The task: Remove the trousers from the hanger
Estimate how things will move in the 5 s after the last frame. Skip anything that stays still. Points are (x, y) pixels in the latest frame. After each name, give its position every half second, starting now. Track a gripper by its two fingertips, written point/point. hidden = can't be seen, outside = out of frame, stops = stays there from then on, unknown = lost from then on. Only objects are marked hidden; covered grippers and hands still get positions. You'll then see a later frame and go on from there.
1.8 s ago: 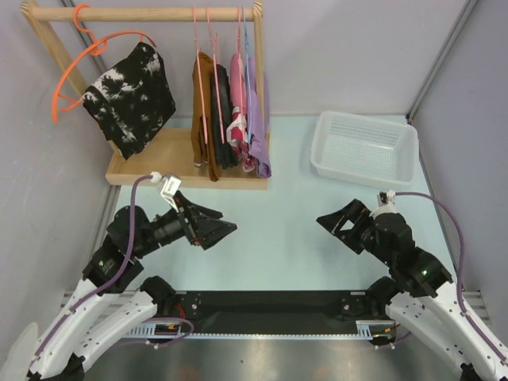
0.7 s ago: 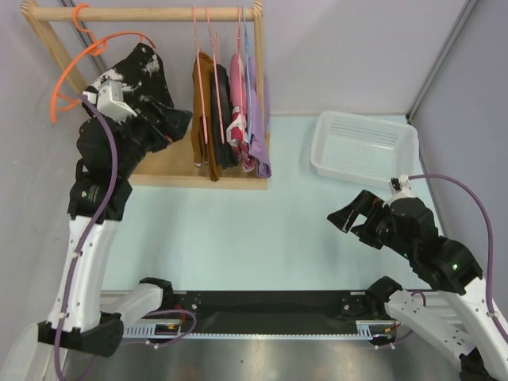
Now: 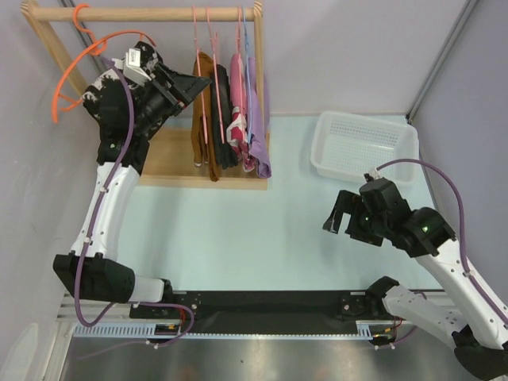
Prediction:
brown trousers: (205, 116) (205, 116) (205, 116) (204, 114) (202, 109) (194, 109) (183, 157) (186, 212) (205, 233) (225, 245) (266, 233)
pink wire hanger: (200, 76) (200, 76) (200, 76) (199, 76) (196, 76) (181, 81) (161, 131) (165, 191) (186, 222) (206, 239) (250, 192)
robot's left gripper: (197, 91)/(208, 79) (203, 80)/(210, 70) (204, 71)/(207, 67) (204, 63)/(204, 63) (200, 61)/(200, 61) (189, 57)/(189, 57) (162, 112)/(162, 112) (168, 174)/(168, 174) (205, 202)/(205, 202) (218, 231)/(218, 231) (256, 182)/(256, 182)
robot's right gripper: (326, 226)/(355, 235) (337, 220)/(367, 228) (339, 221)/(370, 228) (336, 221)/(367, 226) (336, 221)/(366, 226) (333, 221)/(363, 225) (324, 222)/(354, 222) (324, 227)/(352, 224) (318, 231)/(345, 229) (308, 237)/(331, 232) (300, 217)/(320, 211)

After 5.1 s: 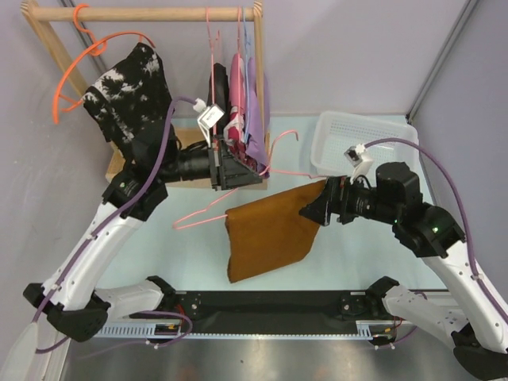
brown trousers: (271, 231) (281, 230) (291, 229) (303, 226) (330, 199) (326, 200) (307, 203) (297, 221) (293, 232) (292, 235) (295, 241)
pink wire hanger: (256, 186) (268, 188) (280, 190) (291, 194) (308, 201) (311, 206) (311, 202) (309, 195) (305, 195) (303, 198) (304, 204)
robot's left gripper: (262, 178)/(262, 178) (290, 173)/(290, 173) (297, 173)/(297, 173) (303, 180)/(303, 180) (305, 187)/(313, 194) (268, 195)/(272, 226) (293, 233)/(285, 254) (306, 216)/(308, 228) (301, 207)/(308, 216) (312, 213)/(315, 218) (318, 216)/(318, 216)
robot's right gripper: (301, 211)/(321, 206) (311, 170)/(324, 182) (318, 162)/(322, 180) (307, 157)/(306, 172) (303, 168)/(303, 168) (308, 173)/(308, 173) (296, 181)/(296, 181) (290, 176)/(290, 176) (288, 170)/(288, 170) (285, 172)/(285, 173) (285, 173)/(285, 174)

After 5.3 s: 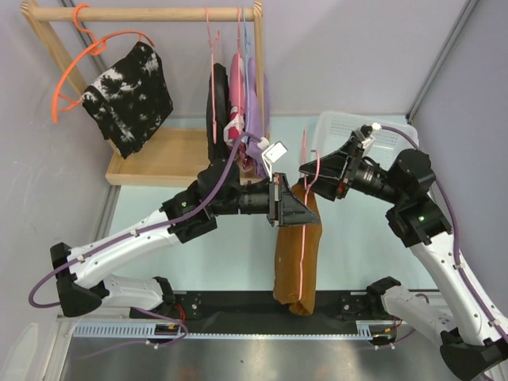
brown trousers: (297, 248) (289, 230) (311, 190) (321, 160) (321, 163) (321, 163) (320, 163) (318, 162) (321, 164) (326, 168) (338, 166)
pink wire hanger: (305, 210) (300, 183) (318, 124) (324, 85) (325, 83) (325, 83) (326, 84) (329, 85) (332, 90) (332, 98) (329, 107)
robot's left gripper: (319, 218)/(319, 218) (316, 180)/(316, 180) (334, 116)/(334, 116) (337, 68)/(337, 68) (337, 68)/(337, 68) (337, 68)/(337, 68) (339, 69)/(339, 69) (345, 73)/(345, 73) (347, 78)/(347, 78) (345, 89)/(345, 89) (343, 106)/(343, 106)
robot's right gripper: (300, 168)/(299, 179) (319, 184)/(333, 191) (350, 201)/(374, 200) (362, 192)/(389, 183) (352, 177)/(371, 165) (352, 168)/(364, 160) (347, 164)/(360, 156) (334, 162)/(345, 156) (343, 153)/(344, 153) (350, 154)/(351, 153) (361, 148)/(362, 147)

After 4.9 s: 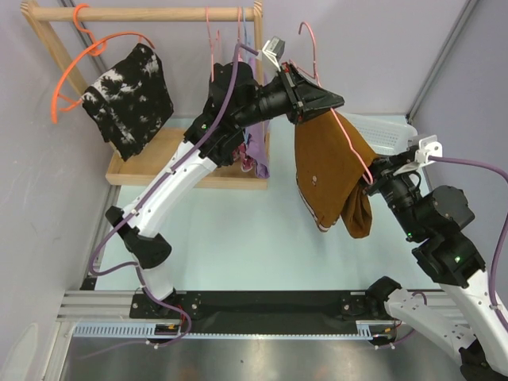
brown trousers: (333, 170) (348, 155) (346, 162) (337, 171) (342, 159) (358, 143) (363, 137) (382, 124) (390, 132) (409, 136) (370, 138)
pink wire hanger: (329, 105) (327, 112) (325, 119) (322, 129) (319, 148) (316, 160) (303, 170) (286, 182) (264, 181) (261, 183) (264, 185)
robot's left gripper: (342, 100)/(342, 100) (340, 109)/(340, 109) (337, 107)/(337, 107) (332, 124)/(332, 124) (329, 145)/(329, 145) (324, 158)/(324, 158) (311, 177)/(311, 177) (295, 192)/(295, 192) (272, 204)/(272, 204) (267, 211)/(267, 211) (269, 215)/(269, 215)
robot's right gripper: (357, 150)/(358, 149) (375, 136)/(376, 136) (367, 134)/(368, 134) (362, 149)/(363, 148) (368, 134)/(369, 133) (385, 119)/(386, 118) (404, 97)/(406, 96) (424, 80)/(426, 80) (430, 80)/(431, 80) (445, 88)/(447, 89) (399, 90)/(400, 90)

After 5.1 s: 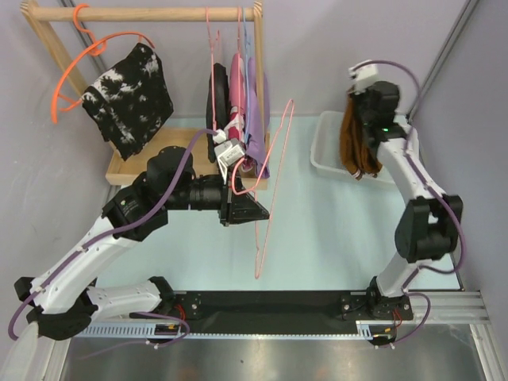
brown trousers: (360, 139) (338, 141) (337, 139) stops
pink wire hanger: (265, 186) (264, 188) (260, 188) (253, 189) (249, 199) (237, 206) (218, 223) (193, 235) (179, 220) (172, 187) (164, 186)
robot's left gripper: (268, 215)/(268, 215) (267, 217)/(267, 217) (266, 217)/(266, 217) (260, 218)/(260, 218) (258, 221)/(258, 221) (247, 224)/(247, 224) (229, 240)/(229, 240) (198, 252)/(201, 256) (156, 248)/(158, 253) (174, 253)/(180, 257) (164, 254)/(169, 257)
robot's right gripper: (365, 96)/(366, 96) (326, 110)/(327, 110) (322, 129)/(342, 125) (335, 139)/(364, 138) (288, 204)/(308, 195) (236, 280)/(247, 260) (216, 278)/(220, 271) (184, 289)/(184, 289) (174, 263)/(174, 263) (158, 223)/(158, 223) (154, 224)/(154, 224)

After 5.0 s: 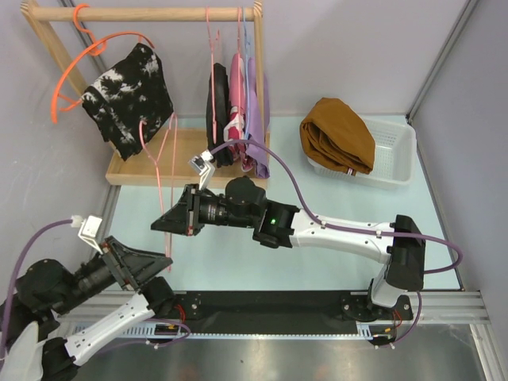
pink wire hanger: (164, 186) (166, 184) (166, 184) (170, 182) (181, 169) (195, 153) (200, 111) (189, 71) (184, 68) (183, 73) (188, 75)
robot's left gripper: (166, 254)/(172, 257) (164, 248)/(169, 251) (177, 249)/(180, 251) (183, 248)/(183, 248) (194, 236)/(194, 236) (207, 214)/(207, 214) (218, 165)/(218, 165) (207, 118)/(207, 118) (207, 112)/(207, 112) (208, 123)/(209, 120) (181, 146)/(199, 132)
robot's right gripper: (153, 224)/(153, 224) (155, 224)/(155, 224) (154, 225)/(154, 225) (154, 224)/(155, 223) (173, 216)/(192, 205) (274, 214)/(289, 201) (302, 223)/(320, 212) (329, 222)/(346, 212) (331, 219)/(348, 209) (314, 220)/(333, 210) (293, 223)/(316, 214)

